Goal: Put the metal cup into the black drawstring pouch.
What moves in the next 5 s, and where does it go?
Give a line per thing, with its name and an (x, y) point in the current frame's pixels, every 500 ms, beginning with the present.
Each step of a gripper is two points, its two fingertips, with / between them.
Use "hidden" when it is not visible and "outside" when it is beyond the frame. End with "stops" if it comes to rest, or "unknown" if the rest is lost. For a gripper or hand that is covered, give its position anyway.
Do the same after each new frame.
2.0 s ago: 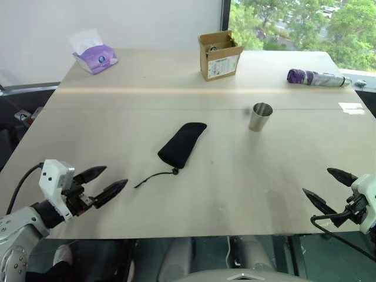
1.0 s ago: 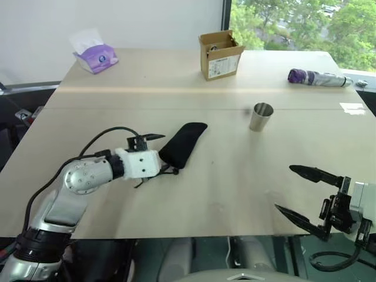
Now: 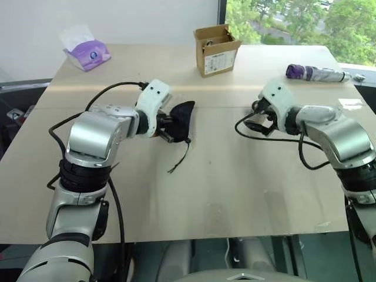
black drawstring pouch: (179, 122) (180, 120) (184, 121) (185, 123) (190, 120) (191, 109) (187, 106) (186, 108) (192, 106) (195, 104) (194, 101)
metal cup: (258, 114) (258, 115) (243, 116) (226, 122) (211, 126) (209, 116) (200, 112) (196, 114) (204, 109) (210, 104) (208, 103)
left gripper: (180, 122)/(182, 126) (183, 121)/(184, 125) (193, 121)/(194, 125) (203, 122)/(203, 125) (211, 122)/(210, 126) (211, 114)/(210, 118) (207, 107)/(206, 111) (207, 109)/(207, 112) (210, 113)/(210, 116) (210, 113)/(210, 116) (211, 107)/(211, 111)
right gripper: (254, 105)/(244, 122) (251, 113)/(249, 118) (239, 115)/(236, 119) (224, 120)/(221, 124) (210, 125)/(207, 128) (206, 116)/(203, 119) (190, 115)/(187, 119) (189, 115)/(186, 119) (203, 110)/(200, 113) (209, 107)/(206, 111) (208, 105)/(205, 108)

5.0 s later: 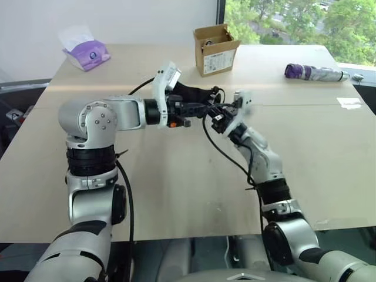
black drawstring pouch: (194, 101) (188, 107) (185, 99) (181, 111) (179, 137) (181, 130) (179, 123) (178, 118) (182, 116) (192, 112) (189, 109)
metal cup: (208, 103) (198, 108) (198, 105) (195, 115) (192, 135) (186, 134) (184, 126) (182, 122) (185, 120) (194, 115) (190, 113)
left gripper: (211, 107)/(211, 111) (199, 93)/(199, 97) (205, 99)/(205, 103) (199, 111)/(199, 115) (191, 126)/(191, 129) (192, 129)/(192, 132) (193, 119)/(193, 122) (192, 112)/(192, 116) (189, 107)/(190, 110) (186, 100)/(186, 104) (180, 97)/(180, 100)
right gripper: (208, 105)/(205, 108) (196, 109)/(193, 113) (198, 108)/(195, 111) (194, 117)/(192, 121) (186, 137)/(183, 140) (169, 134)/(166, 137) (170, 127)/(168, 130) (168, 123)/(165, 127) (178, 120)/(172, 130) (203, 114)/(188, 139) (207, 115)/(201, 122)

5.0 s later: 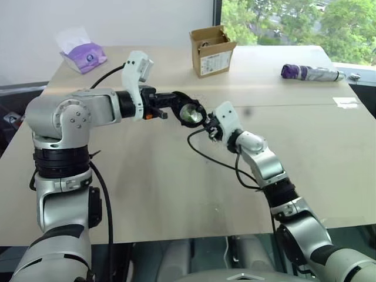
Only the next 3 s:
black drawstring pouch: (189, 109) (186, 112) (185, 111) (190, 117) (200, 126) (208, 133) (211, 134)
left gripper: (180, 97)/(180, 100) (176, 98)/(177, 102) (176, 98)/(176, 102) (191, 99)/(192, 105) (217, 101)/(219, 109) (241, 107)/(241, 113) (233, 129)/(234, 132)
right gripper: (207, 115)/(201, 122) (217, 122)/(214, 125) (201, 126)/(194, 133) (209, 116)/(205, 120) (229, 100)/(226, 104) (246, 86)/(243, 90) (297, 86)/(295, 89)

